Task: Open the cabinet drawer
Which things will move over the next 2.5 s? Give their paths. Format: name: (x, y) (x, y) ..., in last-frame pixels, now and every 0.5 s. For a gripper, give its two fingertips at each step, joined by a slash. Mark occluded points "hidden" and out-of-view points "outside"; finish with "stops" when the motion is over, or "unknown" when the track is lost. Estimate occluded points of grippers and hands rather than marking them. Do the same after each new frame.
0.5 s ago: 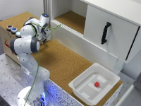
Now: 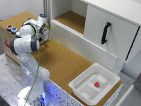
gripper: (42, 40)/(37, 35) (42, 41)/(38, 36) (43, 42)/(39, 36) (44, 42)/(40, 37) (43, 40)/(42, 39) (44, 41)/(43, 39)

